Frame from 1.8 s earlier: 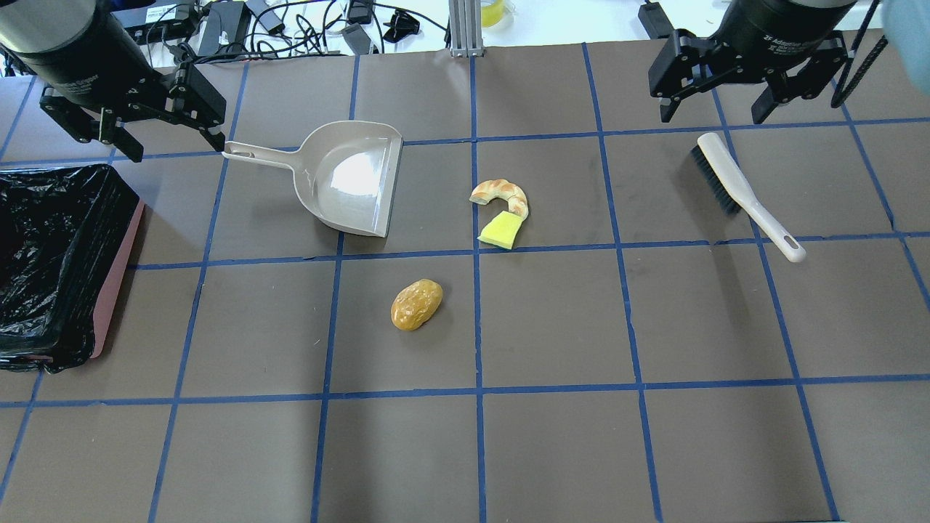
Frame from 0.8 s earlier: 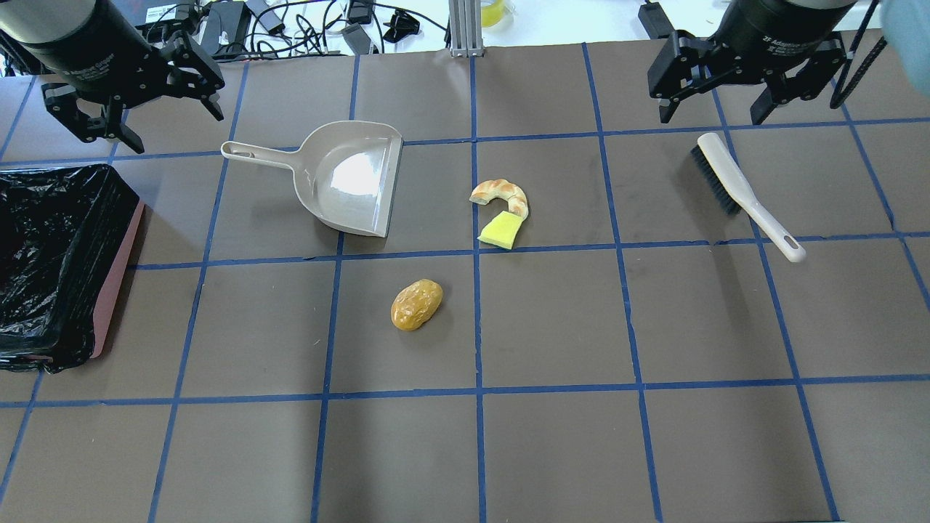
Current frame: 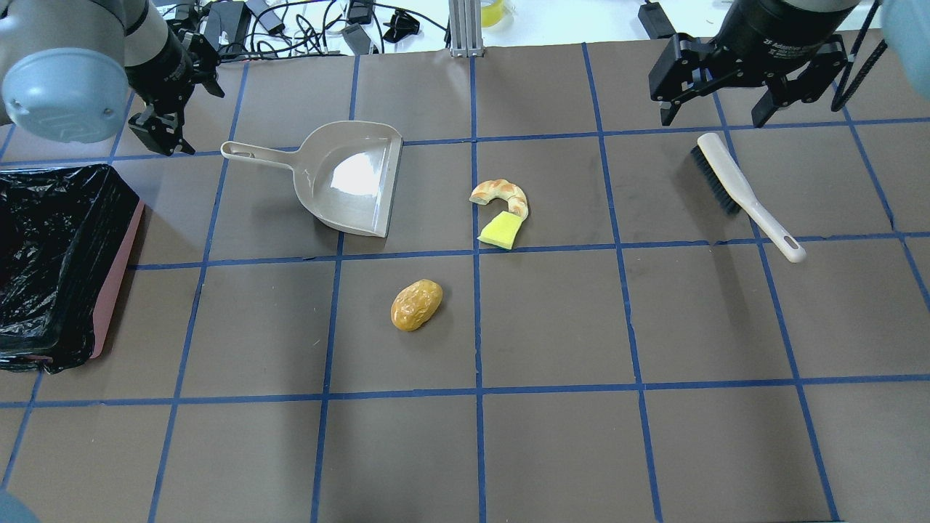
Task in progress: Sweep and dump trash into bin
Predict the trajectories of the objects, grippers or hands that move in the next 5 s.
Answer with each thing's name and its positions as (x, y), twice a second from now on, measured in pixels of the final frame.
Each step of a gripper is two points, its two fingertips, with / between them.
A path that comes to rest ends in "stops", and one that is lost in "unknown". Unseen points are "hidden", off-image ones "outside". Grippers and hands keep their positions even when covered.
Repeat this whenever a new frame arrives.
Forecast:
beige dustpan: (331, 176) (331, 176) (331, 176) (331, 176) (331, 175) (330, 168) (332, 167) (358, 181) (379, 193) stops
white hand brush with black bristles: (744, 193) (744, 193) (744, 193) (744, 193) (744, 193) (744, 193) (744, 193) (744, 193) (738, 195) (732, 193) (691, 194)
robot's left gripper: (189, 151)/(216, 99) (217, 151)/(236, 104) (230, 163)/(244, 121) (243, 178)/(252, 137) (251, 178)/(259, 147) (267, 160)/(269, 145) (256, 156)/(260, 140) (287, 157)/(292, 141) (308, 178)/(313, 163) stops
robot's right gripper: (667, 118)/(750, 120) (668, 119)/(751, 120) (668, 119)/(752, 121) (695, 136)/(774, 132) (777, 211)/(833, 189) (783, 239)/(824, 211) (769, 246)/(809, 222) (764, 253)/(802, 235) (772, 254)/(790, 246) (773, 253)/(787, 247) (717, 253)/(733, 250)

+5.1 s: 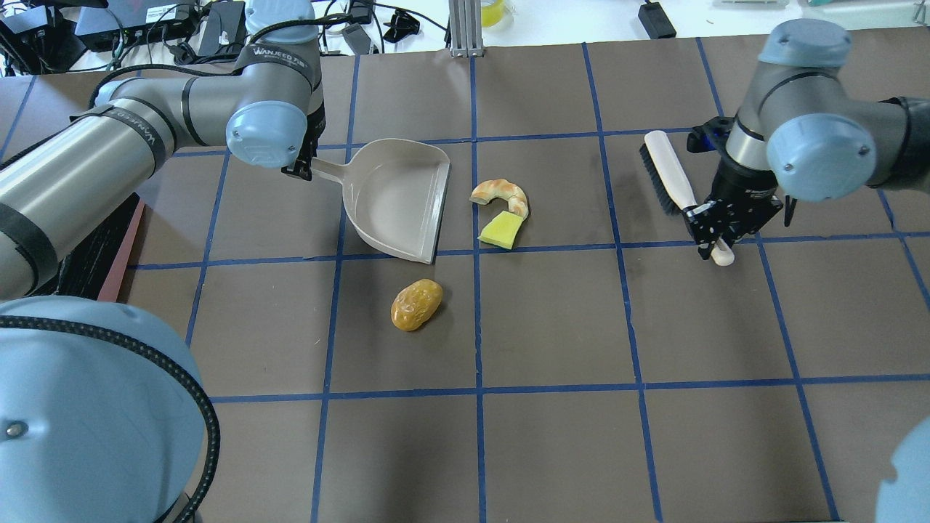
beige dustpan: (379, 196) (379, 196) (379, 196) (379, 196) (379, 196) (379, 196) (379, 196) (379, 196) (367, 198) (349, 201) (331, 204)
white hand brush with black bristles: (684, 195) (588, 215) (522, 213) (460, 208) (427, 199) (449, 181) (478, 199) (447, 209) (448, 231) (470, 260) (491, 290)
curved croissant piece: (501, 195) (501, 195) (464, 188) (421, 181) (393, 176) (393, 176) (394, 176) (395, 176) (385, 178) (369, 180) (353, 183)
yellow sponge piece: (501, 230) (501, 230) hidden hidden hidden (437, 227) (440, 224) (398, 204) (369, 194) (351, 192) (332, 189)
robot's left gripper: (305, 179)/(310, 164) (306, 180)/(310, 165) (305, 180)/(310, 165) (305, 180)/(310, 165) (305, 180)/(309, 165) (305, 179)/(309, 164) (304, 178)/(309, 163) (305, 178)/(309, 163) (305, 179)/(310, 164) (299, 174)/(304, 159) (252, 180)/(259, 165)
robot's right gripper: (705, 255)/(721, 252) (585, 276)/(602, 277) (512, 288)/(528, 291) (432, 271)/(448, 274) (408, 258)/(424, 261) (426, 238)/(442, 242) (471, 257)/(488, 260) (430, 272)/(446, 277) (436, 253)/(452, 258) (475, 280)/(493, 284) (482, 345)/(500, 350)

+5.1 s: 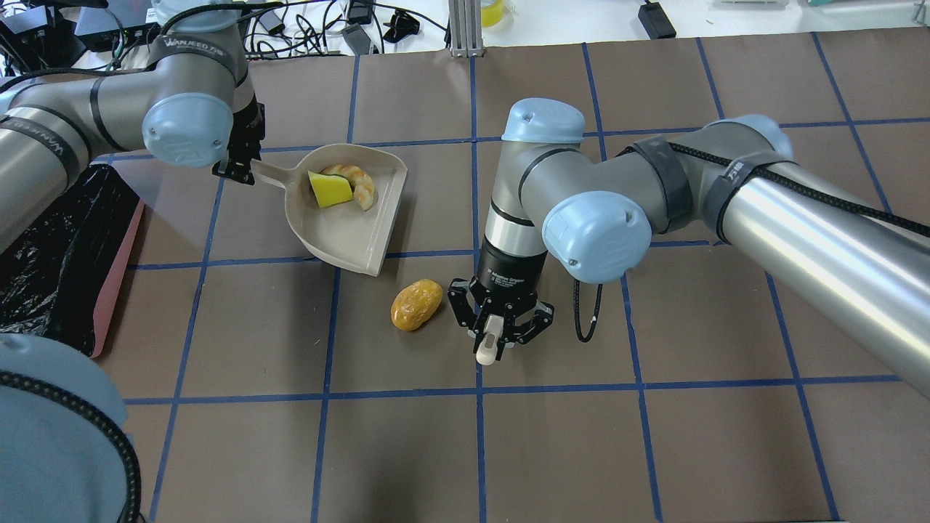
beige dustpan: (328, 205) (317, 259) (327, 298) (327, 295) (327, 288) (326, 263) (232, 225) (132, 186) (52, 172) (17, 188) (15, 187)
white hand brush with black bristles: (494, 293) (441, 325) (406, 316) (382, 299) (404, 300) (470, 258) (576, 224) (685, 191) (751, 172) stops
curved croissant piece: (352, 183) (341, 234) (349, 267) (343, 269) (345, 263) (349, 241) (259, 202) (164, 162) (73, 148) (11, 166) (7, 172)
yellow sponge piece: (330, 189) (323, 246) (333, 286) (325, 286) (324, 275) (328, 251) (233, 213) (132, 174) (47, 158) (1, 170) hidden
yellow-brown potato: (417, 305) (413, 302) (397, 295) (355, 298) (337, 307) (341, 285) (244, 249) (140, 212) (50, 198) (1, 215) (1, 231)
robot's left gripper: (247, 185)/(254, 170) (234, 248)/(240, 231) (244, 295)/(249, 277) (244, 293)/(249, 275) (244, 285)/(248, 267) (243, 261)/(247, 243) (193, 200)/(197, 181) (60, 165)/(63, 145) outside outside outside
robot's right gripper: (479, 351)/(497, 356) (431, 382)/(448, 389) (399, 372)/(416, 376) (371, 357)/(389, 359) (391, 359)/(409, 361) (450, 324)/(468, 329) (580, 255)/(597, 259) (707, 221)/(725, 221) (769, 233)/(787, 233) stops

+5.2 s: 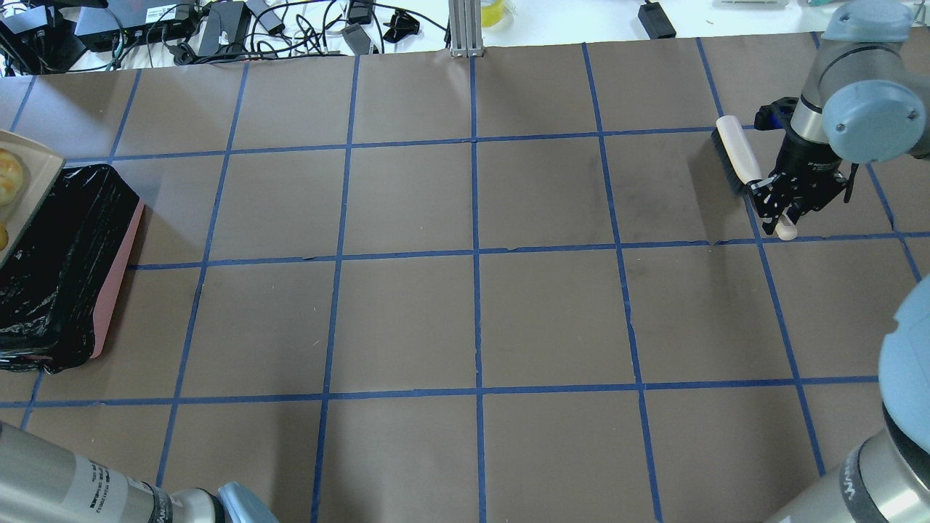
beige dustpan: (15, 186) (16, 157) (10, 159) (37, 142) (87, 134) (178, 142) (269, 150) (292, 156) (300, 161) (307, 167) (310, 170)
curved croissant piece: (6, 174) (57, 214) (77, 227) (77, 227) (77, 227) (77, 227) (77, 227) hidden hidden hidden hidden
yellow sponge piece: hidden (8, 220) (23, 249) (30, 258) (35, 264) (35, 264) (35, 264) hidden hidden hidden hidden
yellow-brown potato: (1, 237) (50, 303) (48, 308) (48, 308) (48, 308) hidden hidden hidden hidden hidden hidden
robot's left gripper: outside outside outside outside outside (103, 116)/(110, 97) (198, 141)/(203, 124) (227, 154)/(232, 138) (235, 164)/(240, 149) (239, 168)/(242, 153) (240, 170)/(244, 156)
robot's right gripper: (769, 230)/(786, 228) (762, 232)/(792, 229) (758, 221)/(816, 215) (795, 172)/(866, 164) (712, 129)/(793, 126) (639, 141)/(716, 142) (635, 106)/(718, 109) (630, 109)/(711, 113) stops

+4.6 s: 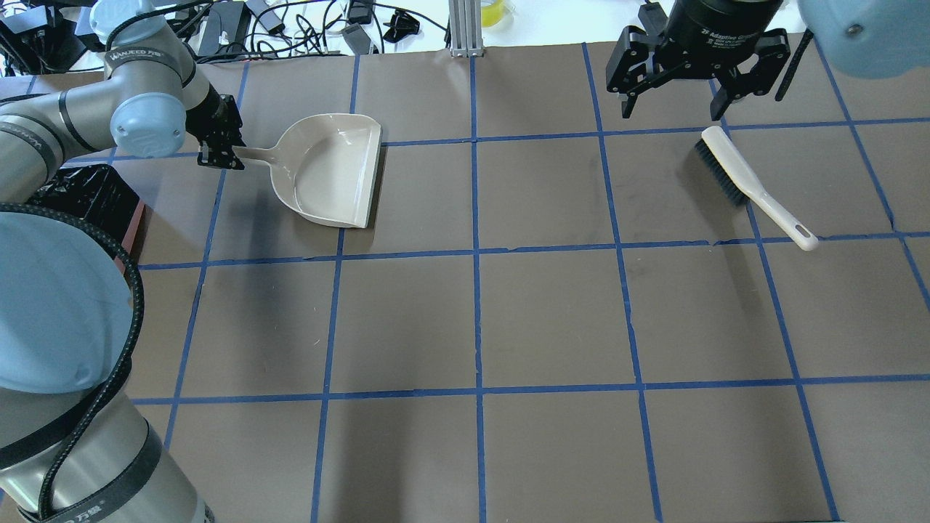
robot's left gripper: (239, 169)/(243, 154) (240, 171)/(244, 157) (240, 168)/(243, 153) (240, 167)/(243, 152) (245, 165)/(250, 143) (231, 143)/(239, 116) (172, 108)/(205, 78) (162, 112)/(223, 78) (186, 156)/(252, 135) (155, 175)/(229, 169) (159, 179)/(234, 173)

